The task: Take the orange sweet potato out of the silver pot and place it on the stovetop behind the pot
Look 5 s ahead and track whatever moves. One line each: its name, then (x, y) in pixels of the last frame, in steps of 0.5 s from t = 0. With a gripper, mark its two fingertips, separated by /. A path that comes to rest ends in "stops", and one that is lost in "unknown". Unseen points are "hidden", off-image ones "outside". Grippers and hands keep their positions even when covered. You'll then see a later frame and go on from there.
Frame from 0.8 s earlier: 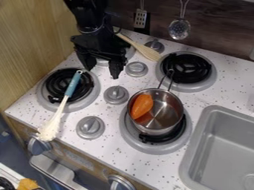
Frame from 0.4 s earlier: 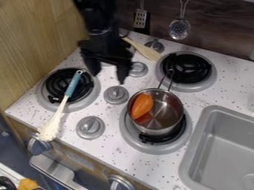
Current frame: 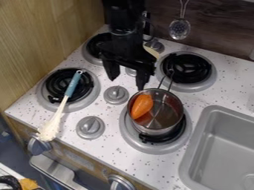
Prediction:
orange sweet potato: (142, 106) (142, 106) (142, 106) (142, 106) (143, 108) (143, 110) (145, 113) (146, 115) (145, 115) (148, 109) (151, 88)
black robot gripper: (112, 80)/(140, 90) (132, 83)/(163, 94) (140, 90)/(171, 99) (140, 95)/(171, 104) (136, 100)/(167, 109) (132, 106)/(162, 114) (130, 111)/(160, 118) (132, 115)/(160, 121) (134, 117)/(157, 122) (138, 111)/(159, 115) (140, 90)/(163, 94)

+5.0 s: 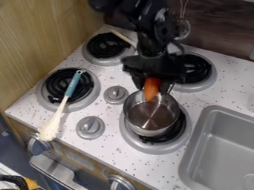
orange sweet potato: (151, 88) (142, 61) (135, 57) (131, 58) (137, 68) (144, 72) (147, 72) (148, 73) (149, 74) stops
black robot gripper: (140, 90)/(163, 94) (132, 64)/(154, 70) (126, 58)/(145, 65) (123, 60)/(140, 66) (128, 70)/(146, 74) (134, 75)/(154, 78) (135, 73)/(157, 76) (134, 70)/(159, 73) (135, 66)/(160, 69) (136, 59)/(161, 63) (136, 55)/(162, 59)

